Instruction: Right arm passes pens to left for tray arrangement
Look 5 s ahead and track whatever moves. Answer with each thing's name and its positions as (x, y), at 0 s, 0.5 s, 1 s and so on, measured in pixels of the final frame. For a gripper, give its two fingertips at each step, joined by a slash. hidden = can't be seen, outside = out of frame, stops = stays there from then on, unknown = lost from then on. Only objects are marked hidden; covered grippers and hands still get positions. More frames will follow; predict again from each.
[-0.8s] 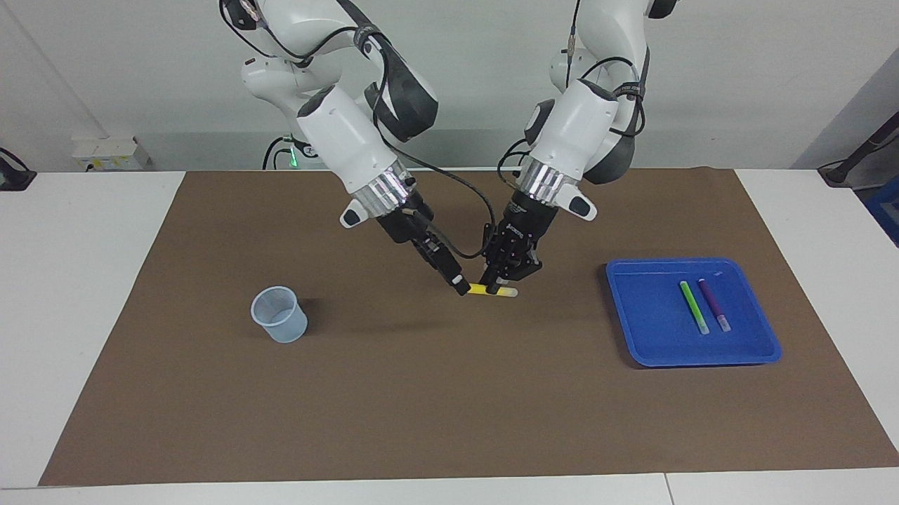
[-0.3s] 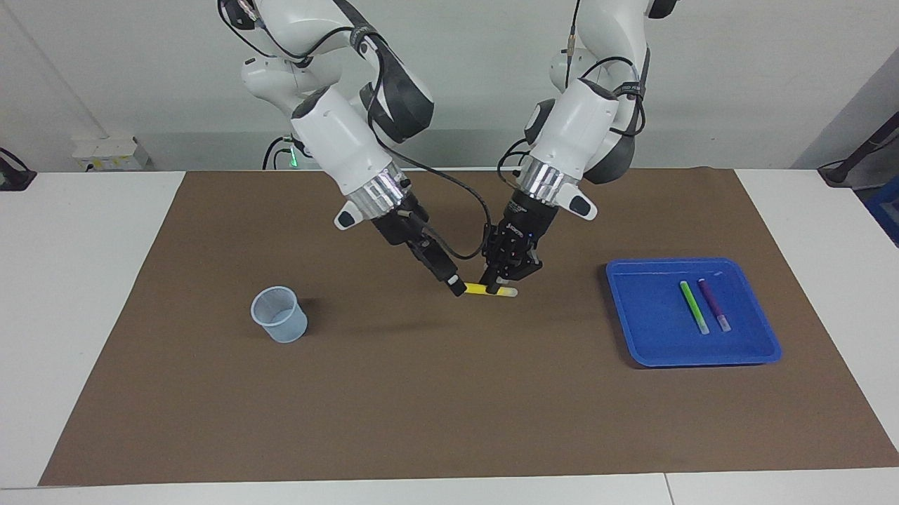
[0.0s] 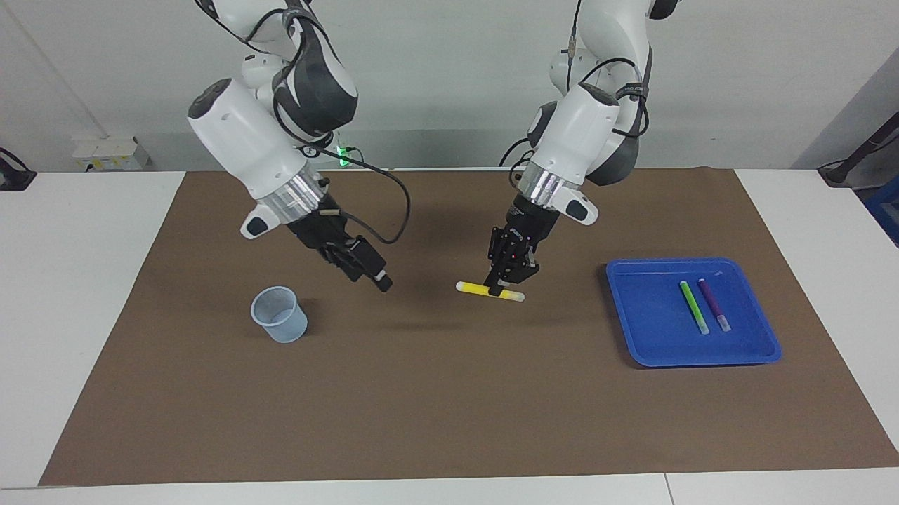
yellow pen: (490, 290) (508, 287) (572, 271) (627, 270) (663, 283) (673, 292) (666, 298) (660, 304) (658, 307) (671, 305) (680, 303)
robot's left gripper: (496, 295)/(493, 289) (516, 287)/(516, 282) (566, 271)/(571, 267) (647, 272)/(654, 269) (667, 281)/(675, 280) (672, 294)/(680, 293) (663, 300)/(670, 298) (652, 307)/(659, 306) (648, 308)/(664, 304) (650, 304)/(686, 296) (665, 277)/(706, 267)
robot's right gripper: (346, 277)/(375, 285) (223, 247)/(266, 245) (182, 230)/(228, 227) (202, 217)/(247, 218) (190, 220)/(237, 220) stops

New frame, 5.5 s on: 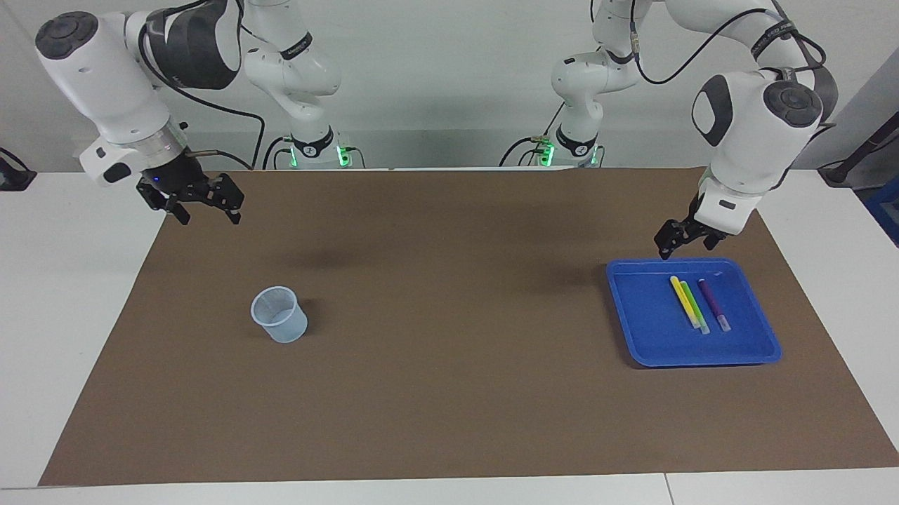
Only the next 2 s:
robot's left gripper: (666, 247)/(708, 238) (658, 201)/(700, 193) (644, 190)/(688, 183) (635, 197)/(679, 192) (630, 199)/(675, 195)

